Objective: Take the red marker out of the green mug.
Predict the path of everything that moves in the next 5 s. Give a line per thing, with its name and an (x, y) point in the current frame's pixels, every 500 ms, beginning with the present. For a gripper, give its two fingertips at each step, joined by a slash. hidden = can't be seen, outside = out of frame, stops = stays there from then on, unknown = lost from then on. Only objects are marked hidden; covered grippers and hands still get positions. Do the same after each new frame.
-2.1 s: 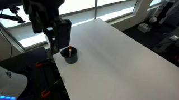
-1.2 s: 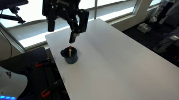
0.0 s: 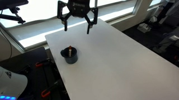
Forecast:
gripper: (87, 33)/(67, 30) (89, 46)/(76, 45) (87, 44)/(74, 44) (86, 41)/(74, 42) (85, 40)/(73, 41) (83, 41)/(71, 41) (84, 40)/(72, 41) (79, 41)/(68, 42) (75, 43)/(64, 44) (78, 40)/(67, 41) (78, 42)/(67, 42)

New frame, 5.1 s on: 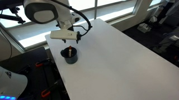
gripper: (77, 42)/(66, 42) (76, 45)/(64, 45) (74, 46)/(63, 46) (73, 46)/(62, 46) (72, 43)/(60, 44) (73, 45)/(61, 45) (73, 48)/(61, 47) (74, 51)/(63, 50) (74, 52)/(64, 52) (75, 51)/(64, 51) (75, 51)/(65, 50)

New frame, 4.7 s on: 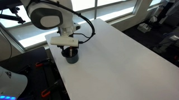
gripper: (75, 51)/(64, 51) (75, 51)/(65, 50) (75, 50)/(64, 49) (74, 49)/(64, 49) (75, 49)/(63, 49) (75, 48)/(63, 49) (75, 47)/(63, 48) (73, 46)/(66, 47) (71, 45)/(69, 46) (70, 45)/(69, 46) (71, 43)/(69, 43)

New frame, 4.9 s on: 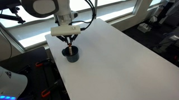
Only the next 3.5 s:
red marker: (70, 50) (73, 46) (80, 46) (84, 57) (79, 69) (75, 80) (77, 87) (79, 93)
gripper: (71, 44)/(69, 44) (72, 39)/(70, 39) (80, 37)/(77, 38) (84, 49)/(82, 49) (83, 64)/(80, 64) (77, 73)/(75, 73) (78, 79)/(75, 78) (84, 81)/(81, 80)

